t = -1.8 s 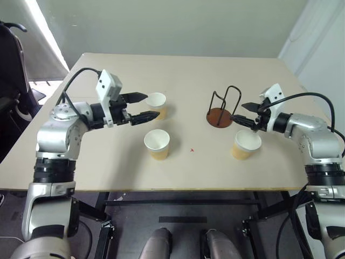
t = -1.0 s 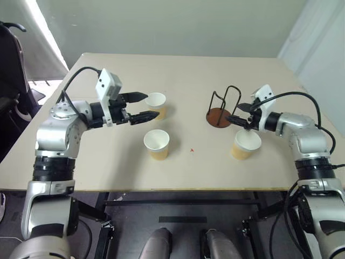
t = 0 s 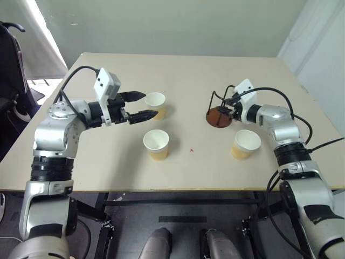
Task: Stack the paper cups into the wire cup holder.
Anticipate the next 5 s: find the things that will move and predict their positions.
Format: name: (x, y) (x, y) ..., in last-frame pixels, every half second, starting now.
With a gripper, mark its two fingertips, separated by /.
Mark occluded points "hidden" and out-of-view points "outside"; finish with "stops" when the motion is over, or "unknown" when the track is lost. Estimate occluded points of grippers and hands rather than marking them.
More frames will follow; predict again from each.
wire cup holder with wooden base: (222, 108) (218, 103) (208, 117) (197, 132) (193, 138) stops
left gripper: (146, 95)/(158, 112) (146, 101)/(156, 119) (146, 106)/(153, 125) (146, 110)/(150, 130) (147, 112)/(151, 133) (147, 113)/(151, 134) (148, 116)/(151, 138) (153, 119)/(151, 144) (157, 126)/(150, 151) (159, 135)/(150, 158) (157, 143)/(153, 158)
right gripper: (224, 100)/(216, 108) (218, 99)/(215, 103) (209, 114)/(206, 118) (199, 129)/(197, 133) (197, 133)/(194, 145) (200, 127)/(198, 148) (209, 109)/(204, 134) (220, 100)/(216, 130) (227, 102)/(227, 134) (231, 103)/(232, 136) (235, 104)/(236, 137)

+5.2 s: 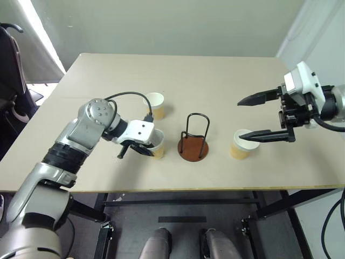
tan and white paper cup: (154, 144) (154, 135) (174, 99) (185, 99) (189, 107) (192, 117) (196, 127) (196, 139) stops
left gripper: (154, 147)/(154, 156) (154, 140)/(156, 145) (171, 101)/(178, 110) (179, 97)/(188, 108) (184, 104)/(191, 115) (191, 109)/(194, 119) (198, 114)/(196, 124) (194, 94)/(195, 119) (178, 73)/(184, 96) (167, 89)/(171, 112) (162, 104)/(160, 128)
right gripper: (237, 105)/(238, 137) (238, 106)/(239, 138) (242, 104)/(242, 136) (241, 106)/(240, 136) (240, 107)/(238, 137) (240, 108)/(238, 138) (239, 108)/(237, 139) (240, 110)/(237, 139) (241, 116)/(238, 144) (243, 127)/(243, 154) (245, 135)/(248, 160)

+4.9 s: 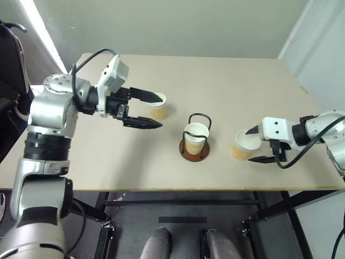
tan and white paper cup: (245, 145) (245, 145) (244, 133) (242, 121) (237, 103) (210, 108) (204, 113) (204, 119) (195, 132) stops
left gripper: (163, 101)/(163, 125) (155, 115)/(151, 141) (149, 109)/(146, 135) (144, 102)/(141, 129) (140, 99)/(138, 125) (141, 100)/(139, 126) (142, 100)/(140, 126) (143, 100)/(141, 126) (145, 101)/(143, 127) (147, 92)/(148, 117) (147, 93)/(149, 117)
right gripper: (245, 134)/(247, 160) (245, 138)/(249, 163) (245, 130)/(246, 148) (245, 122)/(244, 133) (243, 108)/(238, 115) (217, 112)/(213, 120) (210, 117)/(207, 125) (209, 124)/(206, 130) (200, 113)/(202, 131) (202, 89)/(201, 112) (205, 75)/(202, 99)

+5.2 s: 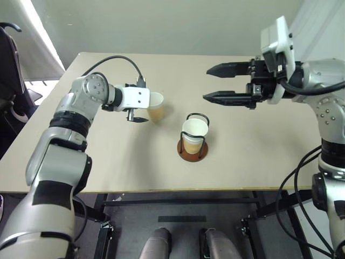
tan and white paper cup: (156, 106) (156, 106) (156, 106) (156, 106) (164, 99) (181, 81) (191, 94) (197, 107) (197, 117) (198, 123) (198, 129)
left gripper: (147, 97)/(149, 120) (149, 101)/(147, 122) (153, 104)/(151, 122) (155, 106)/(153, 118) (160, 100)/(162, 107) (175, 83)/(182, 93) (183, 94)/(190, 107) (189, 106)/(195, 118) (192, 115)/(196, 126) (195, 118)/(194, 130) (198, 120)/(191, 134)
right gripper: (206, 73)/(203, 97) (210, 73)/(206, 97) (212, 73)/(208, 97) (218, 78)/(214, 102) (227, 86)/(225, 110) (229, 93)/(228, 117) (232, 104)/(231, 126) stops

